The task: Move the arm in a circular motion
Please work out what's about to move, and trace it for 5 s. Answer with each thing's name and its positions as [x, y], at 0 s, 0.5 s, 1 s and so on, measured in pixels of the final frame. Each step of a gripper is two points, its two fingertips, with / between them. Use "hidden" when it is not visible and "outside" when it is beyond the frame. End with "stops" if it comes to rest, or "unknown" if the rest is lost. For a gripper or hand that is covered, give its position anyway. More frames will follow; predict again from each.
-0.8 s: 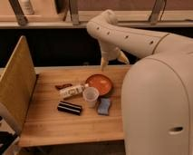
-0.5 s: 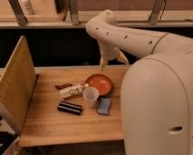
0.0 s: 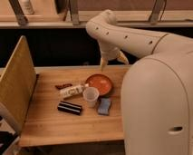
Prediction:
robot's right gripper: [104, 72]/[126, 65] [104, 72]/[126, 65] [104, 72]/[126, 65] [105, 71]/[126, 65] [94, 66]/[113, 57] [74, 70]/[94, 60] [86, 75]/[109, 66] [109, 68]/[131, 59] [85, 70]/[103, 61] [77, 78]/[96, 67] [104, 78]/[125, 69]

